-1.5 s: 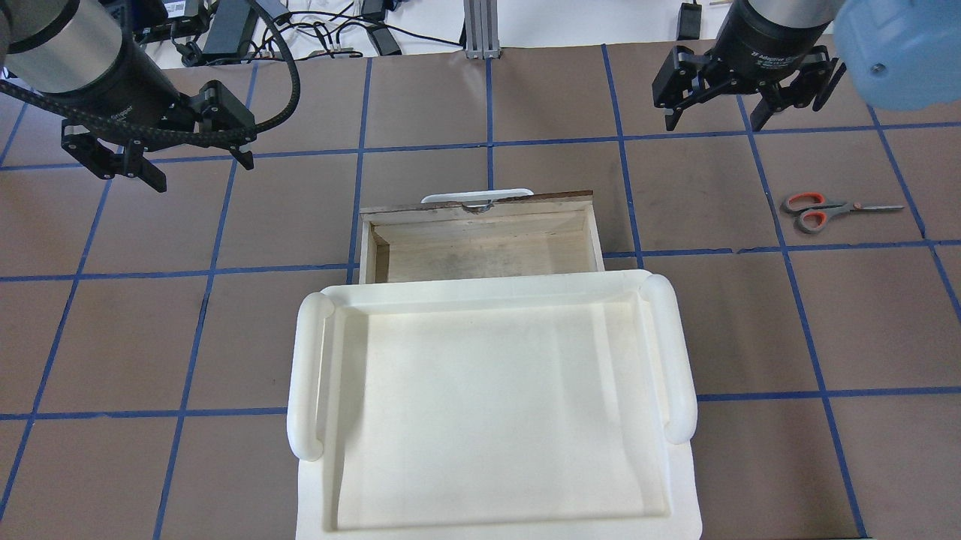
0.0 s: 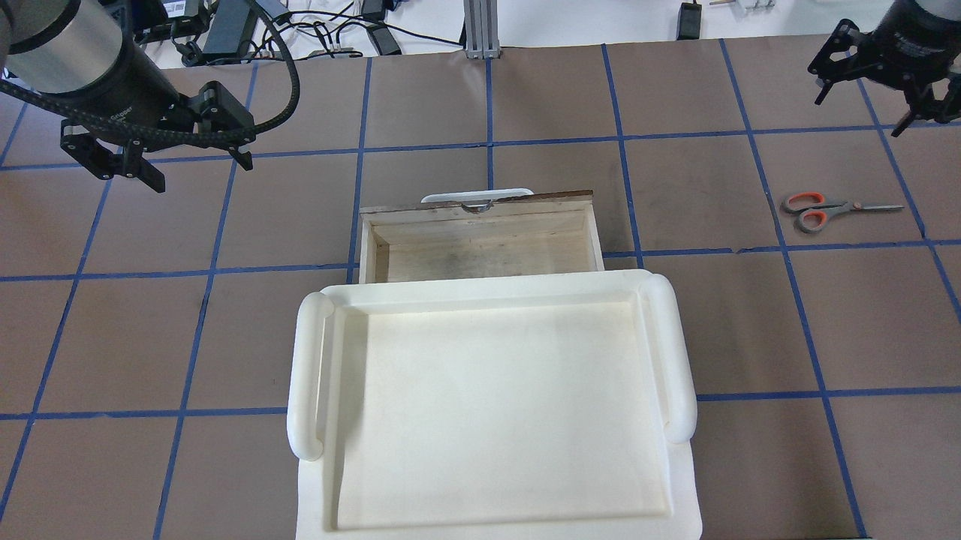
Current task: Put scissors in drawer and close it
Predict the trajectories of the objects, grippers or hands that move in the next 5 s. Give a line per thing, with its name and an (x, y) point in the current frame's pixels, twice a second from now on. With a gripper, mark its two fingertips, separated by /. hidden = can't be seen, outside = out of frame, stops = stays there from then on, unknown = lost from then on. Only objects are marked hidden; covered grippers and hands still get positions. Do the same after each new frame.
robot's right gripper: (826, 102)/(895, 133) (872, 127)/(920, 171) (884, 165)/(913, 209) (844, 178)/(867, 219) (822, 177)/(845, 213) (823, 179)/(844, 212) (827, 184)/(846, 215) (830, 190)/(847, 219) (829, 196)/(842, 216) (830, 199)/(840, 214) (830, 195)/(839, 209)

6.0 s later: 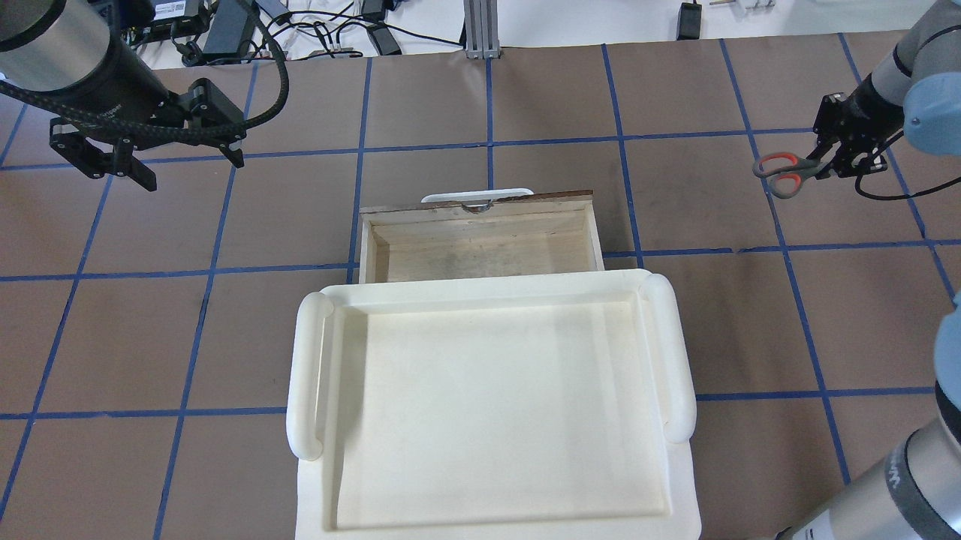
orange-handled scissors: (812, 170) (720, 167) (628, 164) (521, 211) (479, 235) (473, 247) (473, 261) stops
robot's left gripper: (146, 181)/(229, 158) (144, 180)/(228, 158) (144, 180)/(228, 158) (145, 181)/(228, 158) (152, 181)/(234, 159) (158, 183)/(239, 161) (161, 184)/(242, 161) (169, 175)/(247, 154) (203, 117)/(278, 105) (294, 111)/(360, 106) (356, 129)/(414, 127)
robot's right gripper: (811, 163)/(819, 178) (768, 134)/(776, 152) (640, 150)/(647, 170) (523, 198)/(528, 219) (474, 224)/(477, 244) (472, 235)/(475, 254) (473, 207)/(480, 253) (535, 143)/(560, 182) (642, 111)/(708, 153) (647, 106)/(730, 119) (634, 115)/(715, 126)

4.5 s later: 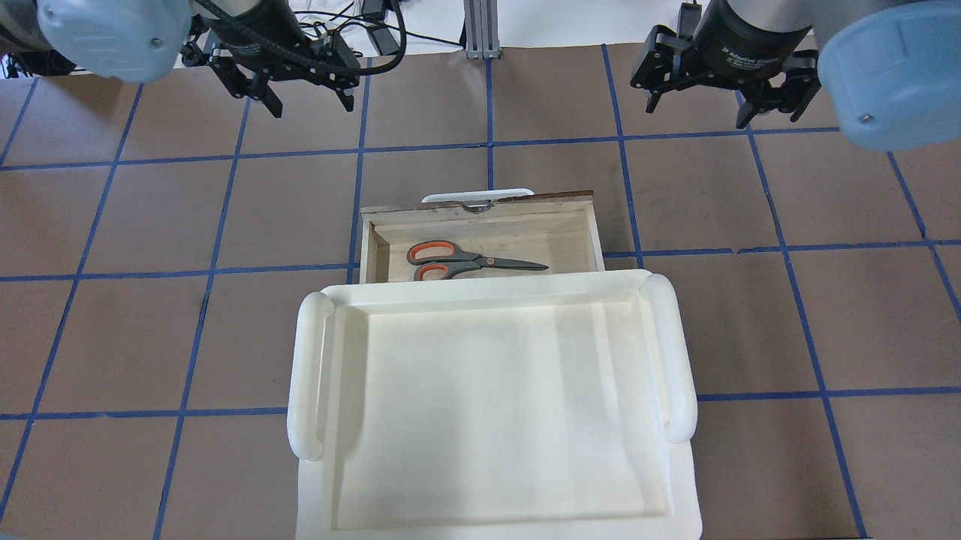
orange-handled scissors: (473, 261) (473, 261) (473, 261) (473, 261) (473, 261) (473, 261) (472, 270) (470, 282) stops
wooden drawer with white handle: (480, 251) (480, 251) (480, 251) (480, 251) (480, 251) (480, 251) (479, 260) (479, 272) stops
robot's left gripper: (297, 111)/(362, 107) (358, 130)/(415, 128) (396, 160)/(452, 158) (401, 179)/(457, 179) (399, 187)/(457, 186) (395, 197)/(454, 195) (392, 210)/(453, 205) (395, 223)/(458, 211) (397, 196)/(457, 185) (404, 212)/(460, 202) (405, 231)/(462, 220)
robot's right gripper: (646, 107)/(728, 119) (634, 116)/(715, 126) (631, 140)/(709, 152) (641, 150)/(721, 160) (660, 182)/(742, 175) (658, 192)/(739, 183) (657, 178)/(738, 169) (655, 130)/(735, 121) (654, 129)/(734, 120) (653, 134)/(732, 125) (652, 138)/(731, 129)

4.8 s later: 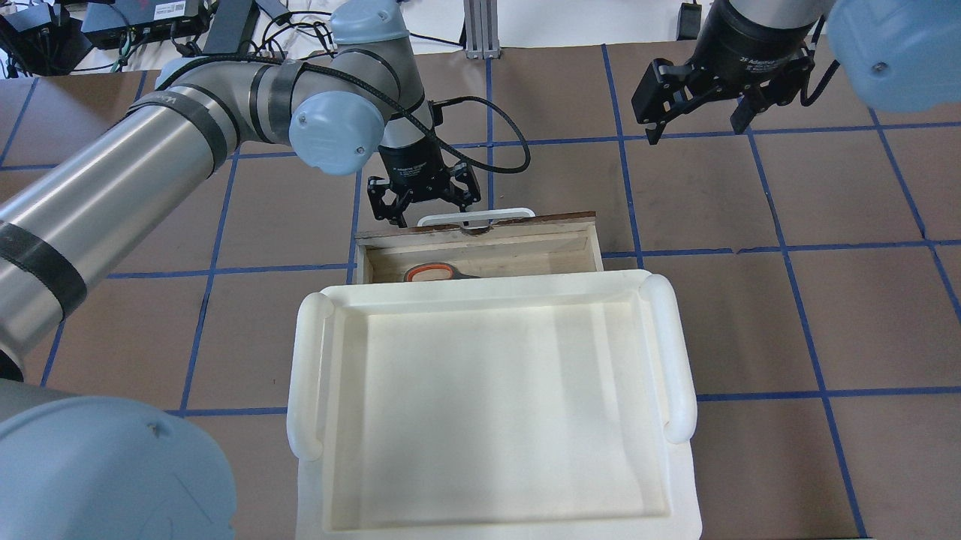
wooden drawer with white handle: (479, 272) (479, 286) (479, 300) (479, 315) (482, 330) hidden hidden hidden hidden hidden hidden
robot's left gripper: (403, 231)/(460, 220) (403, 237)/(461, 225) (397, 252)/(458, 240) (395, 268)/(456, 255) (389, 284)/(451, 270) (385, 299)/(450, 284) (382, 313)/(448, 297) (380, 298)/(445, 280) (354, 193)/(418, 172) (267, 109)/(338, 102) (180, 113)/(262, 107)
robot's right gripper: (652, 137)/(731, 128) (653, 138)/(731, 130) (653, 139)/(731, 130) (653, 141)/(731, 132) (653, 156)/(731, 147) stops

